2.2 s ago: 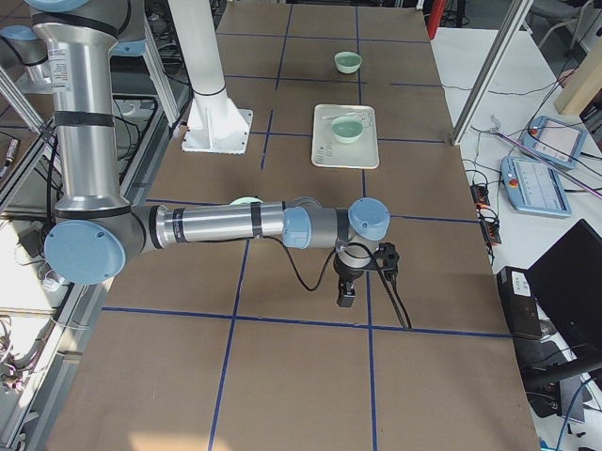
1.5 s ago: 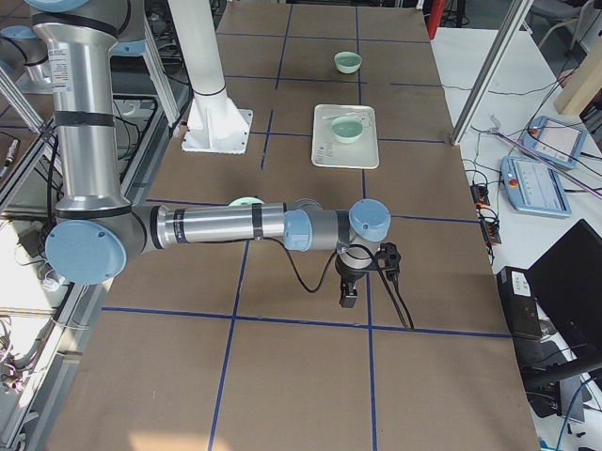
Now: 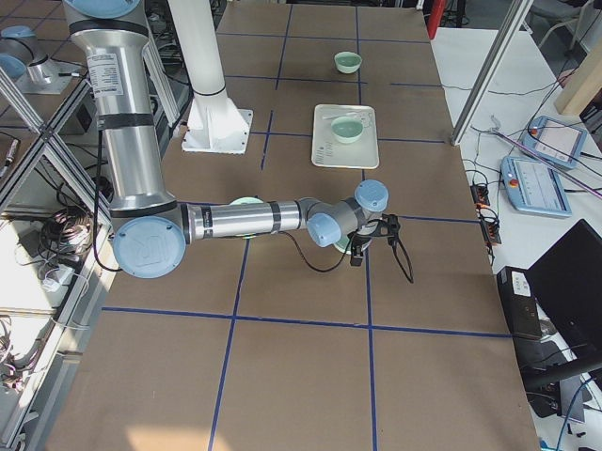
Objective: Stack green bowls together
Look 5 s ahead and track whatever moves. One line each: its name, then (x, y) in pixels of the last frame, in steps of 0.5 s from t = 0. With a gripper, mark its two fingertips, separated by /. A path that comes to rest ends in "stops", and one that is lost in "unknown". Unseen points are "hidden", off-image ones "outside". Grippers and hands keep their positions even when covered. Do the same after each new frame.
small green bowl: (351, 241) (357, 223) (364, 205) (366, 183) (355, 142) (349, 123) (348, 124) (348, 126) hidden hidden hidden
robot's left gripper: outside outside outside outside outside outside outside outside outside (352, 29)/(350, 36) (352, 47)/(351, 56)
robot's right gripper: (354, 237)/(353, 262) (355, 238)/(354, 259) (355, 245)/(355, 249) (363, 190)/(363, 191) (347, 137)/(347, 138) (340, 131)/(340, 132) (344, 131)/(344, 132) (346, 131)/(345, 132) (345, 126)/(342, 134) (355, 119)/(348, 138) (356, 132)/(350, 152)

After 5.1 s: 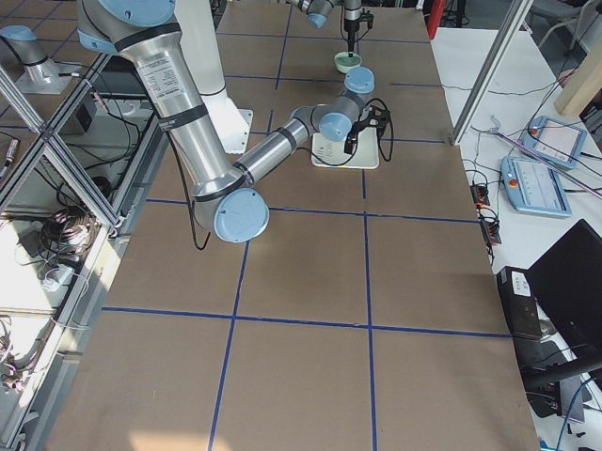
small green bowl: (348, 62) (348, 62) (348, 75) (348, 90) (348, 105) (349, 111) hidden hidden hidden hidden (349, 121)
robot's left gripper: (352, 48)/(351, 56) (350, 55)/(349, 59) (353, 58)/(353, 59) (356, 80)/(356, 80) (347, 102)/(347, 102) (348, 107)/(349, 108) (348, 110)/(348, 113) (358, 79)/(358, 86) (371, 28)/(366, 36) outside outside
robot's right gripper: (356, 132)/(350, 153) (356, 133)/(349, 153) (357, 132)/(350, 153) (359, 140)/(352, 161) (360, 145)/(353, 167) (360, 146)/(353, 168) (359, 147)/(352, 169) (362, 149)/(355, 171) (373, 192)/(371, 217) (370, 238)/(375, 267) (358, 252)/(365, 283)

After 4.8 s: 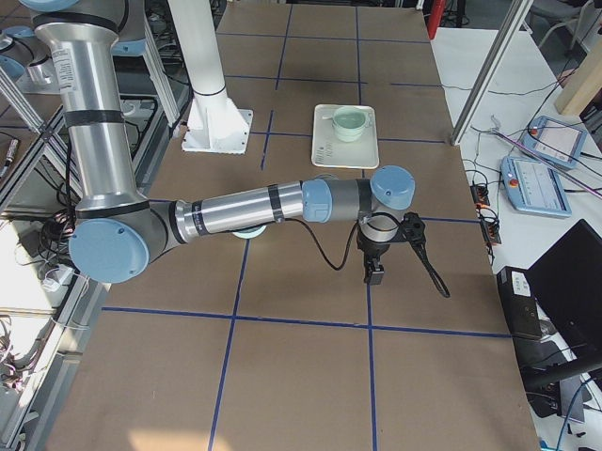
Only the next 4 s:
robot's right gripper: (361, 249)/(368, 280) (356, 253)/(363, 284) (352, 256)/(358, 288) (344, 274)/(349, 305) (344, 278)/(351, 310) (346, 276)/(352, 307) (345, 276)/(351, 307) (344, 277)/(350, 308) (341, 279)/(347, 310)

